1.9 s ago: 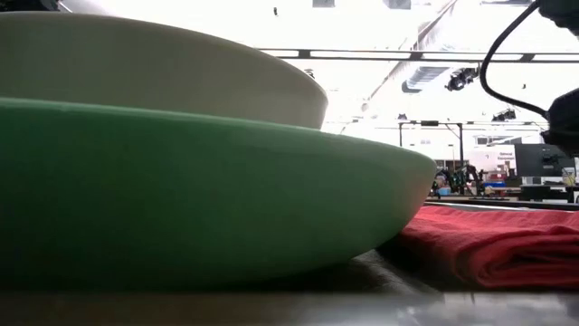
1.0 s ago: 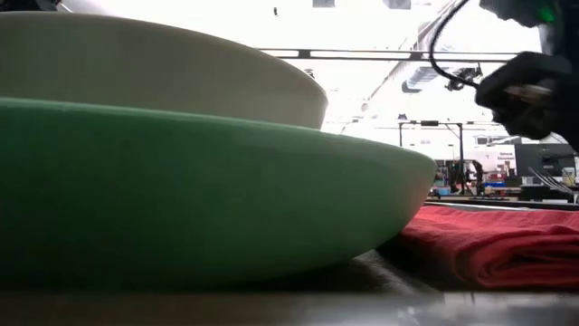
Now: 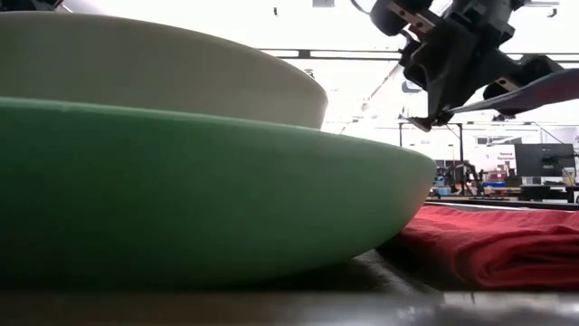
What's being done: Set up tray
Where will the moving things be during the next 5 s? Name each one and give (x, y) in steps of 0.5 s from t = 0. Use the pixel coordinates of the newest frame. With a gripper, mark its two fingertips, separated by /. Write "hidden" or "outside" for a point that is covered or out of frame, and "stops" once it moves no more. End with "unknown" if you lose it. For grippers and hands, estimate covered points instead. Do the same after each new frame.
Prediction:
metal fork: (499, 102) (461, 79) (467, 71) (490, 49) (494, 88) (498, 127) (496, 160) (490, 190) (481, 201) (472, 212) (460, 218)
robot's right gripper: (434, 116)/(434, 116) (392, 96)/(392, 97) (391, 94)/(391, 94) (413, 86)/(413, 87) (435, 139)/(435, 139) (422, 154)/(422, 154) (425, 161)/(425, 161) (421, 186)/(421, 186) (419, 192)/(419, 192) (421, 205)/(421, 205) (421, 214)/(421, 214)

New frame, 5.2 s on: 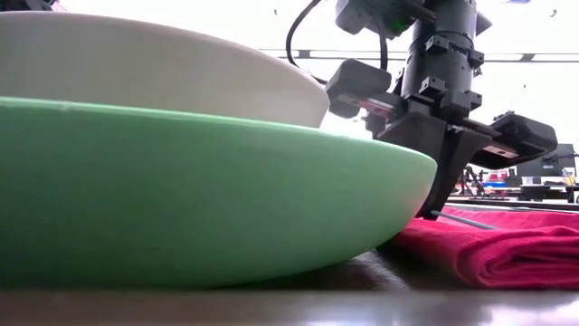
robot's right gripper: (419, 215)/(419, 215) (419, 215)/(420, 215) (421, 215)/(437, 219) (430, 207)/(449, 212) (434, 154)/(453, 161) (449, 100)/(465, 106) (487, 93)/(501, 96) (466, 113)/(477, 115) (451, 124)/(459, 125) (442, 129)/(450, 130) (437, 135)/(445, 136)

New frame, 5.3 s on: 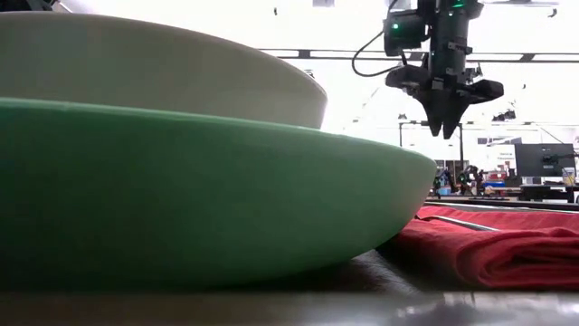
robot's right gripper: (434, 137)/(442, 138) (429, 136)/(436, 138) (425, 149)/(433, 150) (440, 168)/(448, 168) (437, 173)/(445, 173) (423, 172)/(431, 173) (424, 172)/(432, 173) (423, 172)/(432, 173) (421, 172)/(433, 173) (426, 190)/(439, 192) (427, 192)/(440, 193)

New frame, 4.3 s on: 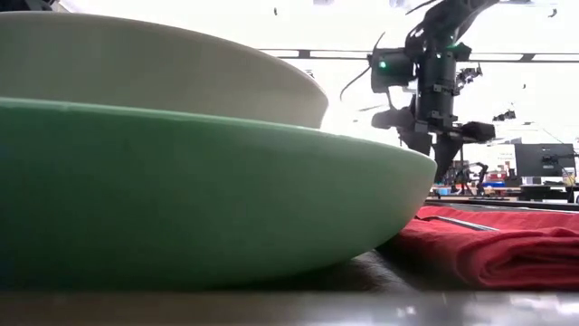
robot's right gripper: (419, 179)/(432, 181) (427, 191)/(440, 193) (427, 192)/(440, 193) (427, 192)/(440, 193) (419, 195)/(432, 197) (425, 212)/(438, 212) (421, 218)/(434, 218) (422, 219)/(434, 219) (422, 218)/(435, 218) (424, 218)/(435, 217) (431, 218)/(433, 218)

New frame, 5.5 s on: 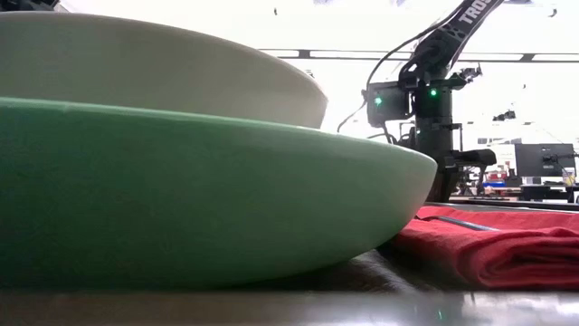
metal spoon: hidden (449, 199) (447, 186) (450, 170) (457, 162) (461, 157) (461, 141) (460, 125) (459, 105) (443, 89) (428, 75)
robot's right gripper: (432, 218)/(432, 218) (426, 207)/(426, 207) (429, 192)/(430, 192) (418, 174)/(418, 174) (427, 172)/(427, 172) (428, 171)/(428, 171) (421, 168)/(421, 168) (412, 158)/(413, 158) (396, 139)/(397, 140) (376, 126)/(377, 127) (361, 116)/(361, 116)

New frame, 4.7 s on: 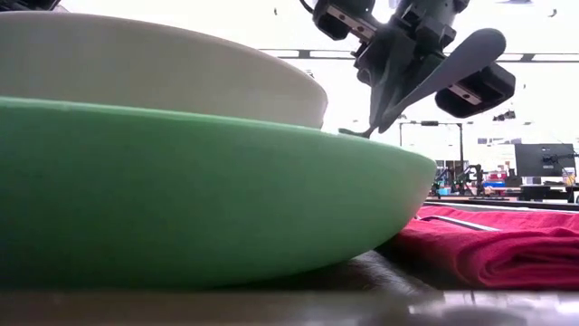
metal spoon: (432, 85) (425, 69) (446, 70) (463, 96) (478, 127) (474, 149) (466, 170) (461, 192) (461, 203) (446, 212) (422, 225)
robot's right gripper: (372, 124)/(373, 124) (364, 112)/(364, 113) (377, 118)/(377, 118) (376, 131)/(376, 131) (389, 168)/(389, 168) (392, 180)/(392, 180) (388, 190)/(388, 190) (382, 205)/(382, 205) (382, 213)/(382, 213) (383, 215)/(388, 217) (373, 211)/(386, 216)

